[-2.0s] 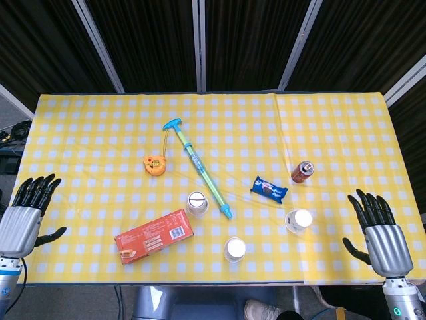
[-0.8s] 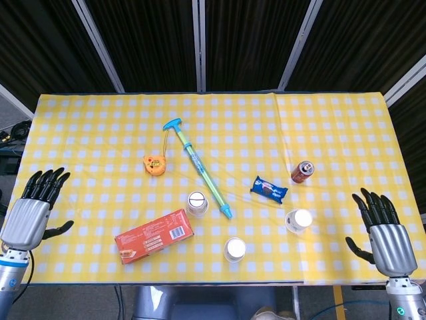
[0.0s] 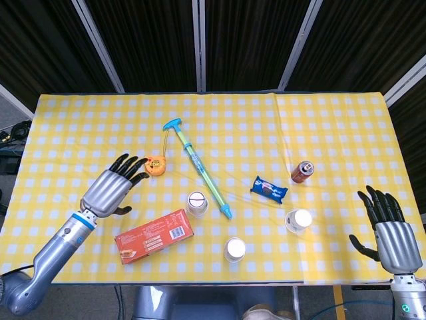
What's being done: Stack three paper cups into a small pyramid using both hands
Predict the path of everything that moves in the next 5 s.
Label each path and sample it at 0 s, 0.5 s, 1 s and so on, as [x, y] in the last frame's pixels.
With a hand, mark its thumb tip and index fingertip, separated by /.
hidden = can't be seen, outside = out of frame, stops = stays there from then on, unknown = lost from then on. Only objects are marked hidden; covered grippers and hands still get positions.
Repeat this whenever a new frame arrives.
white paper cup with black line: [197, 203] [197, 203] [197, 203] [197, 203] [197, 203] [200, 217] [198, 243] [205, 253] [213, 249] stops
left hand: [131, 208]/[149, 176] [160, 209]/[179, 180] [179, 208]/[200, 181] [191, 208]/[208, 187] [189, 208]/[203, 191] [189, 223]/[205, 207] [188, 247]/[206, 234] [196, 256]/[213, 244] [204, 253]/[222, 240] [197, 249]/[225, 223] [157, 237]/[177, 202]
right hand: [350, 235]/[358, 191] [352, 233]/[361, 190] [356, 230]/[367, 187] [359, 229]/[371, 185] [359, 228]/[371, 185] [357, 229]/[369, 185] [361, 228]/[373, 185] [367, 225]/[382, 182] [369, 225]/[386, 181] [367, 226]/[383, 183] [361, 227]/[375, 184]

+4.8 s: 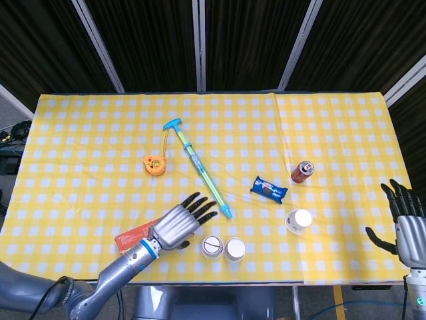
white printed paper cup: [298, 221] [298, 221] [298, 221] [298, 221] [298, 221] [296, 219] [262, 222] [236, 233] [229, 246] stops
left hand: [189, 243]/[217, 213] [108, 229]/[116, 186] [91, 233]/[95, 189] [91, 234]/[95, 189] [92, 234]/[95, 189] [91, 233]/[93, 188] [88, 231]/[90, 186] [87, 230]/[89, 185] stops
right hand: [366, 227]/[381, 184] [354, 227]/[365, 185] [314, 223]/[310, 187] [299, 230]/[292, 203] [304, 229]/[298, 205] [302, 227]/[298, 207] [271, 234]/[263, 212] [248, 246]/[236, 225] [241, 260]/[229, 239] [241, 259]/[228, 239] [239, 256]/[228, 236]

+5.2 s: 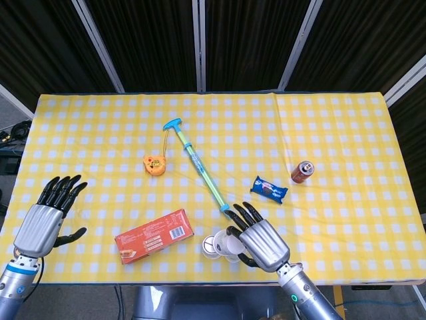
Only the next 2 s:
right hand: [239, 255]/[228, 234] [240, 253]/[229, 233] [238, 257]/[227, 236] [238, 258]/[224, 233] [240, 255]/[222, 220]

